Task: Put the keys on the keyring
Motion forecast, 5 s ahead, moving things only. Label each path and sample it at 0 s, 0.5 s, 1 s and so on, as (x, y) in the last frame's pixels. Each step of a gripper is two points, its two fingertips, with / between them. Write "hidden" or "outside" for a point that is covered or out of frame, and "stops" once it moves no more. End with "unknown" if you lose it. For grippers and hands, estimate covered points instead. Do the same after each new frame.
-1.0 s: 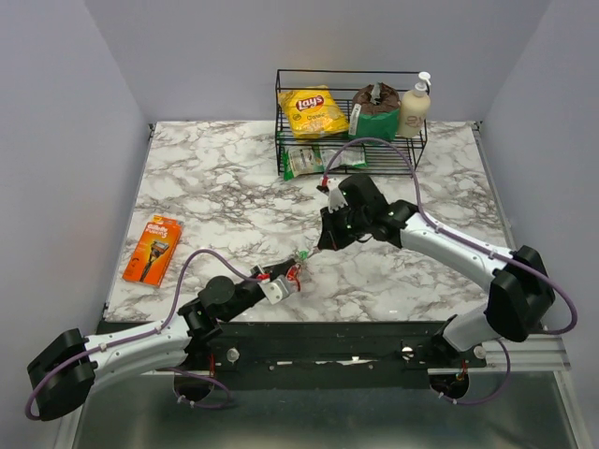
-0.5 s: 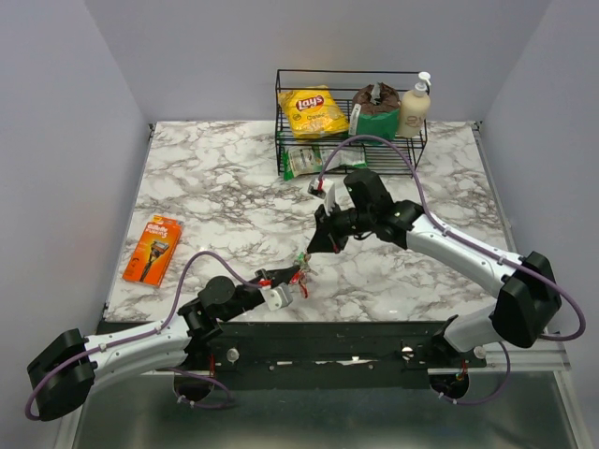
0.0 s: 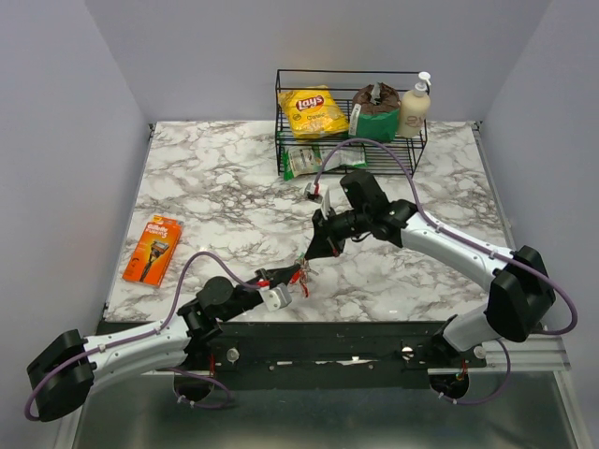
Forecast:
metal keyring holder with red handle: (298, 273) (296, 274) (295, 274) (296, 273) (296, 270) (296, 269) (297, 269) (299, 267) (302, 266) (308, 266) (319, 266)
key with green tag: (304, 259) (303, 259) (304, 258) (305, 258) (304, 257) (304, 257) (305, 258) (310, 258) (319, 259) (315, 256) (308, 253)
key with red tag: (305, 287) (304, 287) (301, 287) (301, 286) (296, 283) (293, 282) (294, 279) hidden hidden hidden hidden
robot's left gripper: (301, 266)/(301, 266) (299, 265)/(299, 265) (298, 264)/(298, 264) (298, 264)/(298, 264) (296, 258)/(296, 258) (294, 256)/(294, 256) (297, 255)/(297, 255) (300, 256)/(300, 256) (304, 251)/(304, 251) (304, 251)/(304, 251) (307, 254)/(307, 254)
robot's right gripper: (305, 256)/(305, 256) (307, 260)/(307, 260) (307, 262)/(307, 262) (306, 262)/(306, 262) (306, 261)/(306, 261) (303, 260)/(303, 260) (303, 260)/(303, 260) (304, 262)/(304, 262) (305, 259)/(305, 259) (305, 257)/(305, 257) (303, 240)/(303, 240)

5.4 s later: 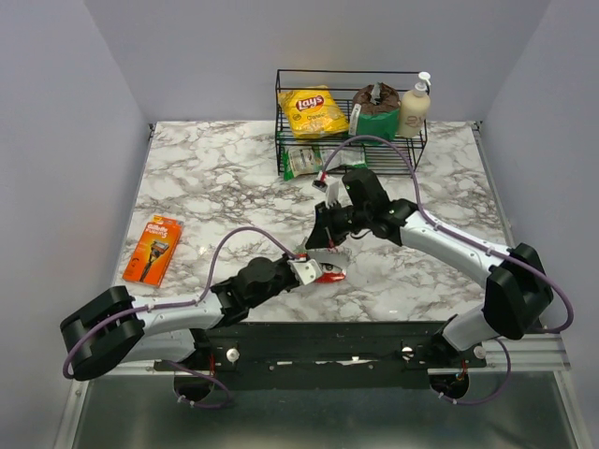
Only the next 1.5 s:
robot's left gripper: (310, 258)/(310, 258) (318, 249)/(321, 254) (302, 199)/(328, 213) unknown
robot's right gripper: (306, 245)/(306, 245) (323, 238)/(324, 237) (346, 223)/(369, 219) unknown

